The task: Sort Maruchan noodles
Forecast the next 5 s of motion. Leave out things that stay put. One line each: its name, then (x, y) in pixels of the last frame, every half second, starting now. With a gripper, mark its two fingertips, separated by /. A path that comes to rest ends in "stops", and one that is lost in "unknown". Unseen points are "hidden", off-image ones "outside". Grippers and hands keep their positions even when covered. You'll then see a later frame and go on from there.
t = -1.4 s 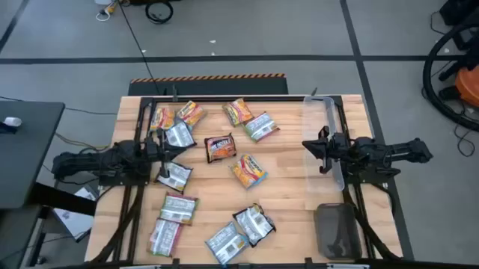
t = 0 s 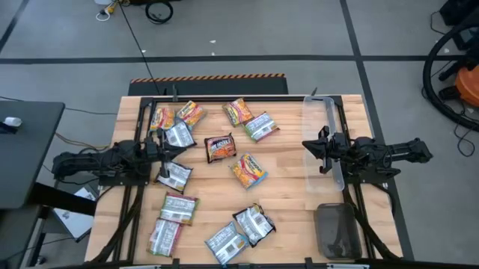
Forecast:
black and orange noodle packet: (174, 176) (174, 176) (174, 176) (174, 176) (174, 176) (174, 176) (172, 174) (171, 173) (169, 172) (174, 170) (214, 170)
robot's left gripper: (186, 149)/(186, 149) (186, 149)/(186, 149) (180, 140)/(180, 141) (183, 146)/(183, 146) (208, 182)/(208, 182) (189, 203)/(190, 204) (178, 178)/(185, 185) (183, 175)/(188, 184) (177, 167)/(183, 176) (180, 171)/(180, 171) (223, 172)/(223, 172)
robot's right gripper: (302, 143)/(302, 142) (302, 143)/(302, 142) (302, 143)/(302, 142) (302, 143)/(302, 142) (302, 143)/(302, 142) (302, 143)/(302, 142) (302, 143)/(302, 142) (303, 142)/(303, 141) (303, 142)/(303, 141) (304, 147)/(304, 147) (292, 151)/(293, 149)

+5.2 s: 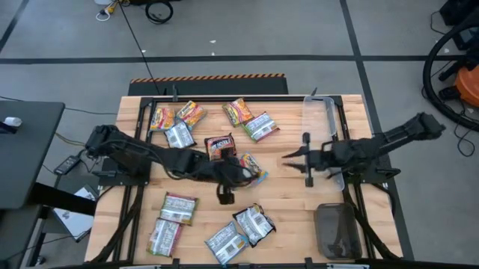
black and orange noodle packet: (238, 171) (250, 177) (262, 183) (266, 185) (269, 185) (293, 166) (315, 152) (315, 152) (317, 153) stops
robot's left gripper: (246, 177)/(246, 178) (263, 189)/(263, 190) (267, 185)/(267, 186) (271, 183)/(271, 184) (273, 177)/(273, 183) (246, 174)/(245, 186) (242, 187)/(239, 198) (245, 186)/(243, 197) (247, 185)/(245, 196) (247, 185)/(245, 196) (248, 181)/(246, 192)
robot's right gripper: (281, 165)/(281, 159) (275, 190)/(272, 175) (271, 193)/(267, 179) (271, 195)/(268, 184) (272, 191)/(270, 184) (296, 170)/(296, 163) (321, 157)/(322, 150) (317, 159)/(319, 152) (317, 160)/(319, 152) (320, 164)/(322, 156) (323, 161)/(323, 154)

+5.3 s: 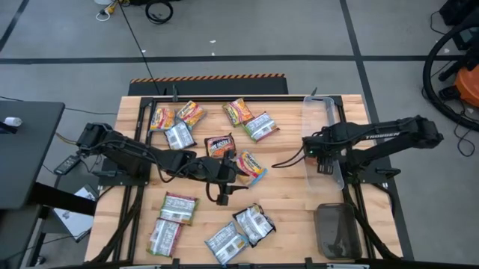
black noodle packet with white label: (254, 224) (254, 224) (254, 224) (254, 224) (254, 224) (258, 230) (260, 234) (261, 234) (274, 213) (302, 180) (320, 169)
robot's left gripper: (249, 176)/(247, 187) (248, 176)/(247, 188) (248, 177)/(247, 188) (233, 199)/(231, 210) (212, 200)/(214, 210) (208, 197)/(210, 207) (208, 196)/(211, 206) (208, 194)/(211, 204) (212, 187)/(215, 197) (225, 180)/(227, 190) (229, 176)/(231, 186)
robot's right gripper: (321, 159)/(322, 150) (320, 153)/(321, 144) (307, 149)/(309, 140) (273, 197)/(272, 186) (251, 210)/(248, 200) (253, 222)/(250, 213) (256, 224)/(253, 216) (254, 218)/(254, 218) (273, 204)/(273, 204) (309, 168)/(309, 168) (330, 160)/(330, 160)

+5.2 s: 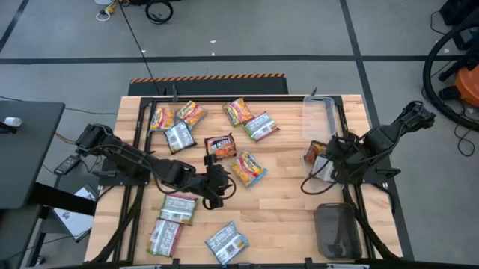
orange and black Mr. Noodles packet: (220, 148) (220, 148) (220, 148) (220, 148) (220, 148) (220, 148) (219, 148) (219, 148) (231, 151) (262, 160) (289, 166)
robot's left gripper: (230, 174)/(232, 184) (231, 174)/(233, 185) (232, 178)/(233, 188) (227, 178)/(228, 188) (200, 168)/(204, 177) (197, 160)/(202, 168) (203, 151)/(208, 159) (207, 154)/(211, 161) (205, 157)/(208, 164) (214, 165)/(216, 174) (221, 167)/(221, 177)
robot's right gripper: (332, 161)/(332, 161) (323, 157)/(323, 156) (325, 161)/(325, 159) (314, 159)/(315, 154) (259, 163)/(261, 154) (234, 145)/(238, 139) (231, 147)/(236, 144) (227, 147)/(230, 145) (230, 144)/(230, 144) (263, 150)/(263, 150) (310, 161)/(310, 161)

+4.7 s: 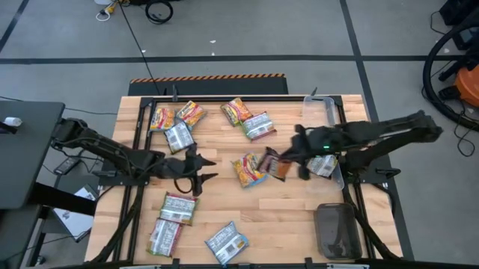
orange and black Mr. Noodles packet: (275, 164) (298, 167) (320, 170) (322, 171) stops
black noodle packet with white label: (180, 137) (180, 137) (180, 137) (180, 137) (180, 137) (180, 137) (180, 137) (180, 136) (180, 135) (194, 138) (226, 149)
robot's left gripper: (216, 164)/(218, 174) (222, 172)/(221, 182) (222, 172)/(221, 183) (221, 173)/(220, 183) (218, 168)/(218, 178) (194, 146)/(199, 154) (177, 142)/(182, 150) (172, 146)/(178, 154) (168, 146)/(174, 154) (175, 150)/(176, 150) (217, 154)/(218, 155)
robot's right gripper: (281, 158)/(281, 157) (322, 162)/(322, 162) (332, 169)/(332, 169) (335, 168)/(335, 168) (320, 170)/(320, 168) (303, 160)/(303, 154) (289, 165)/(289, 159) (286, 168)/(285, 162) (286, 169)/(285, 163) (287, 172)/(286, 166) (272, 175)/(271, 167)

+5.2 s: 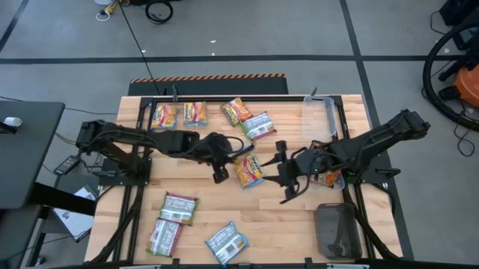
black noodle packet with white label: (239, 153) (251, 160) (251, 171) (251, 173) (251, 174) (289, 171) (321, 173) (323, 176) stops
robot's left gripper: (231, 161)/(231, 161) (244, 171)/(244, 172) (246, 184)/(246, 184) (248, 180)/(248, 181) (244, 177)/(244, 181) (228, 179)/(227, 189) (235, 181)/(233, 191) (234, 181)/(233, 191) (232, 182)/(231, 192) (228, 171)/(228, 180) (236, 148)/(238, 156)
robot's right gripper: (262, 177)/(260, 166) (254, 178)/(250, 165) (254, 181)/(249, 170) (255, 184)/(251, 177) (256, 183)/(253, 178) (293, 182)/(292, 177) (317, 168)/(318, 163) (314, 175)/(315, 169) (322, 178)/(323, 169) (289, 175)/(290, 166) (260, 186)/(256, 175)

